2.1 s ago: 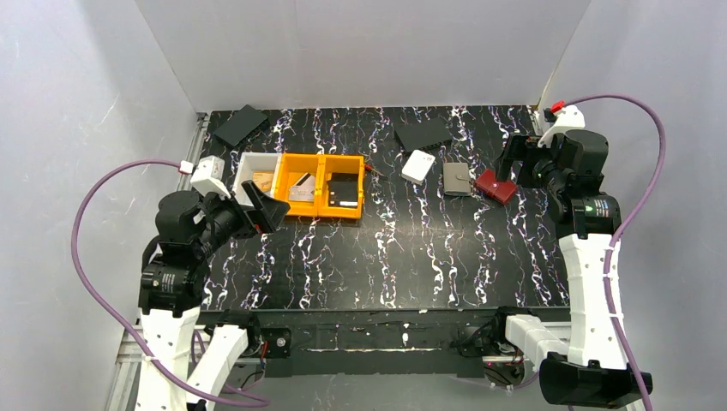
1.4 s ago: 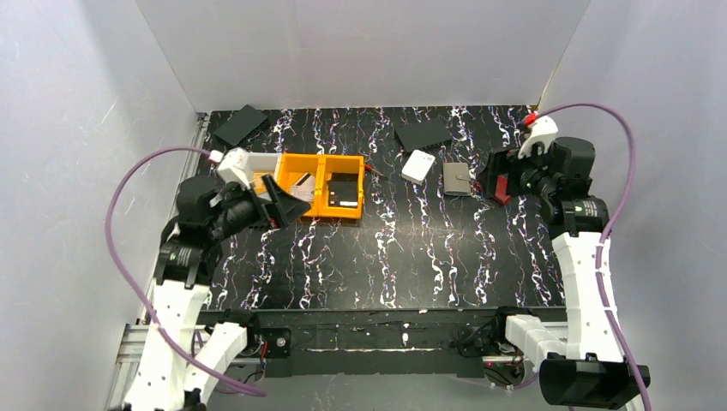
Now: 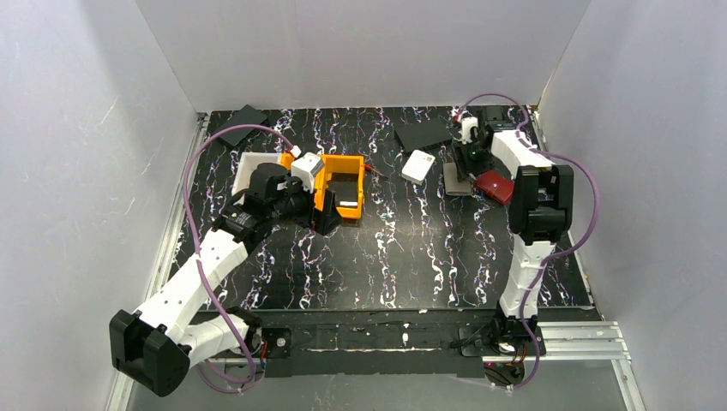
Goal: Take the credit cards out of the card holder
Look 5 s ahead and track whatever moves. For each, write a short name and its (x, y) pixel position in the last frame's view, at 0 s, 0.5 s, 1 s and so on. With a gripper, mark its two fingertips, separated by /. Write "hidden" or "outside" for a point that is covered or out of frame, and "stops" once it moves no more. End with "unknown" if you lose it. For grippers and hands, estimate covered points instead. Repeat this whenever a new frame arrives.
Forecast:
grey card holder: (457, 178) (456, 175) (450, 174) (449, 175) (446, 183) (444, 205) (426, 233) (415, 242) (412, 245) (410, 249) (410, 255)
robot's left gripper: (317, 203)/(342, 219) (317, 203)/(342, 219) (317, 203)/(342, 219) (318, 204)/(343, 220) (319, 205)/(343, 221) (348, 227)/(367, 237) (377, 259)/(396, 273) (385, 247)/(404, 260) (388, 241)/(407, 253) (398, 238)/(409, 245) (397, 245)/(399, 245)
robot's right gripper: (459, 178)/(474, 173) (459, 170)/(474, 171) (451, 162)/(466, 166) (450, 160)/(460, 162) (449, 165)/(449, 165) (447, 187)/(447, 187) (420, 219)/(420, 219) (411, 226)/(411, 226) (410, 227)/(410, 227) (410, 225)/(410, 225) (413, 225)/(420, 219)

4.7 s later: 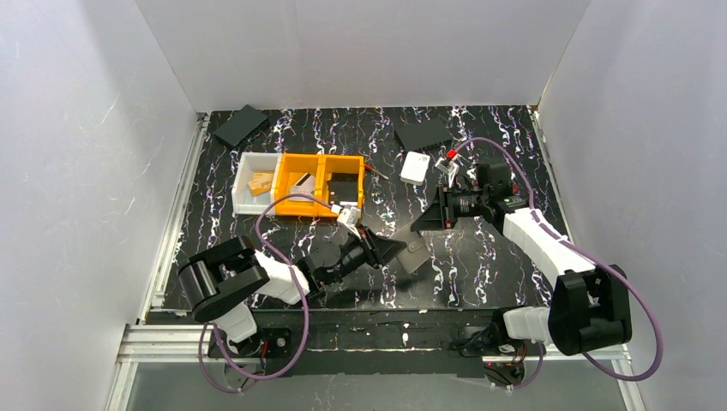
grey card holder: (410, 250) (409, 259) (411, 262) (413, 264) (412, 266) (409, 268) (402, 270) stops
robot's left gripper: (403, 241)/(404, 242) (398, 252)/(400, 251) (399, 259)/(401, 258) (405, 255)/(407, 254) (404, 257)/(406, 256) (398, 260)/(400, 259) (394, 264)/(396, 264) (385, 262)/(394, 260) (365, 257)/(388, 259) (381, 267)/(413, 275) (385, 265)/(415, 271)
robot's right gripper: (411, 226)/(413, 225) (420, 258)/(423, 228) (418, 265)/(416, 244) (412, 267)/(411, 248) (412, 258)/(412, 257) (420, 252)/(420, 251) (422, 259)/(423, 253) (422, 259)/(427, 244) (423, 260)/(428, 248) (427, 249)/(435, 237) (430, 244)/(439, 233)

